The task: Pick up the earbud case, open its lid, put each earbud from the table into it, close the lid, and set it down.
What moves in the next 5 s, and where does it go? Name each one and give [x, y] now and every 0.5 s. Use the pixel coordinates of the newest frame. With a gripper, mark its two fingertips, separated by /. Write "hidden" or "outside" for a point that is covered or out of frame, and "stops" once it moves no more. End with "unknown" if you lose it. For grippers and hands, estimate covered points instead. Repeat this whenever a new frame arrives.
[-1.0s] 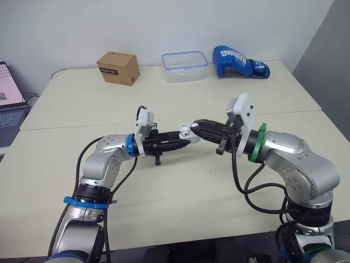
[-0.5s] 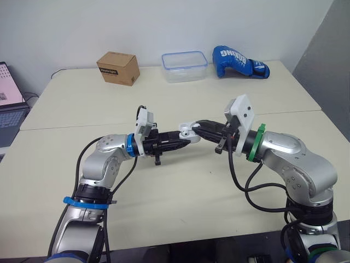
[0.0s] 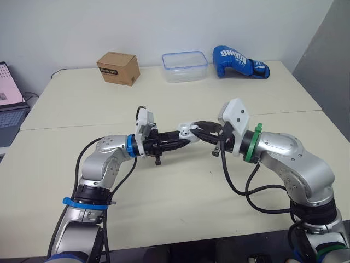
white earbud case: [189, 133] [189, 132] [190, 133] [190, 136] [190, 138] [186, 137] [180, 135] [184, 142] [182, 145] [179, 143] [176, 143]
white earbud: [194, 129] [194, 130] [195, 133] [196, 136] hidden hidden hidden hidden hidden hidden hidden
left gripper: [190, 141]/[187, 133] [190, 141]/[187, 132] [191, 142]/[187, 133] [191, 146]/[188, 137] [191, 146]/[187, 137] [187, 143]/[183, 135] [182, 139]/[179, 134] [185, 145]/[183, 142] [183, 147]/[181, 144] [179, 150]/[169, 145] [141, 166]/[125, 159]
right gripper: [190, 130]/[194, 123] [198, 119]/[202, 112] [200, 117]/[202, 111] [191, 131]/[192, 127] [187, 129]/[188, 126] [191, 125]/[192, 123] [208, 127]/[208, 125] [207, 134]/[208, 133] [209, 139]/[209, 137] [207, 142]/[208, 140] [204, 158]/[205, 156]

